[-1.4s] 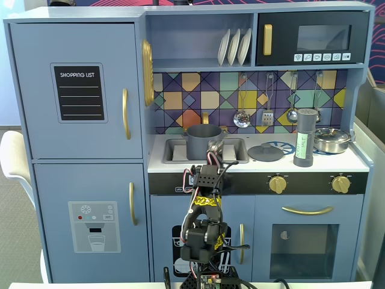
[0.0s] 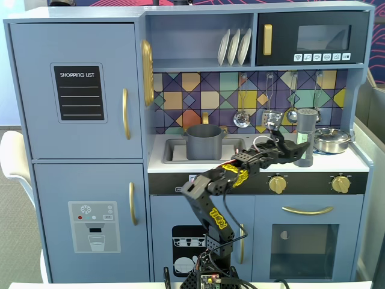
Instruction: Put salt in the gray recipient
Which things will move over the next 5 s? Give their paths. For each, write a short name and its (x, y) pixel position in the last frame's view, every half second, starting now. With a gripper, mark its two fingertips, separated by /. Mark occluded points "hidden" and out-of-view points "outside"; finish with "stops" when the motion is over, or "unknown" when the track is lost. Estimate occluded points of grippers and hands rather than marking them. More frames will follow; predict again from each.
gray salt shaker with green label: (305, 138) (305, 138) (283, 127) (246, 109) (218, 102) (196, 101) (194, 102) (196, 106) (193, 94) (217, 100) (241, 106)
black robot gripper: (310, 143)/(285, 141) (317, 138)/(295, 137) (293, 128)/(277, 123) (250, 115)/(240, 103) (218, 110)/(217, 95) (193, 109)/(203, 96) (188, 108)/(203, 96) (189, 110)/(204, 99) (188, 101)/(202, 87) (216, 107)/(220, 92) (244, 114)/(238, 96)

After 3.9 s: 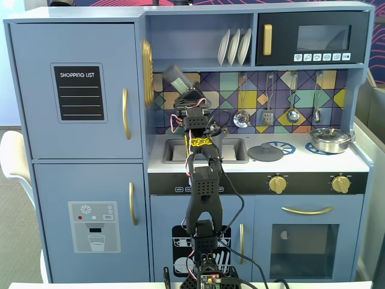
gray salt shaker with green label: (188, 93) (212, 99) (236, 105) (260, 114) (284, 123) (304, 132) (304, 134) (304, 136) stops
black robot gripper: (182, 99)/(198, 86) (210, 106)/(216, 91) (239, 112)/(234, 95) (266, 118)/(256, 106) (294, 124)/(278, 118) (317, 129)/(296, 128) (317, 133)/(295, 131) (318, 136)/(294, 134) (294, 143)/(271, 141) (233, 155)/(214, 154) (210, 189)/(203, 189)

